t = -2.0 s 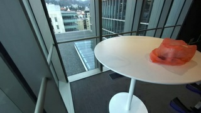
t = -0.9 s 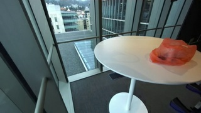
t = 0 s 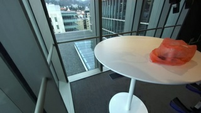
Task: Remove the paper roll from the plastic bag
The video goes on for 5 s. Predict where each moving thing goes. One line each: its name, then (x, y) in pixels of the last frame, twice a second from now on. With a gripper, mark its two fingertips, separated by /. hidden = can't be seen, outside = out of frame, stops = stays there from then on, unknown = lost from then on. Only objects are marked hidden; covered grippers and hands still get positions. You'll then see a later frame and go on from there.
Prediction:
white paper roll: (170, 54) (170, 54) (170, 54) (170, 54) (170, 54) (170, 54) (170, 54) (170, 54) (170, 54) (170, 54) (172, 48)
black robot gripper: (176, 13)/(187, 8) (174, 18)/(186, 15) (174, 25)/(187, 22) (175, 32)/(189, 30) (175, 33)/(190, 31) (172, 37)/(186, 36) (169, 41)/(183, 41) (166, 45)/(180, 46) (167, 47)/(176, 48) (169, 48)/(174, 48) (171, 42)/(176, 41)

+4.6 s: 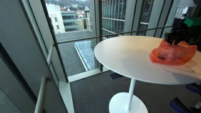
white paper roll: (170, 54) (173, 46) (179, 37) (183, 36) (187, 36) (189, 37) (187, 42) (186, 46) stops
black robot gripper: (170, 47)/(174, 48) (171, 41)/(177, 39) (178, 31)/(184, 30) (182, 31)/(187, 29) (185, 30)/(191, 29) (188, 31)/(193, 29) (186, 37)/(192, 35) (185, 41)/(191, 39) (183, 41)/(192, 40) (178, 39)/(195, 39) (178, 33)/(193, 34)

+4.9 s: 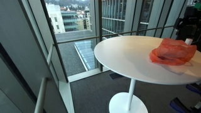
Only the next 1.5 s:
black robot gripper: (177, 35)/(193, 35) (182, 26)/(198, 26) outside outside

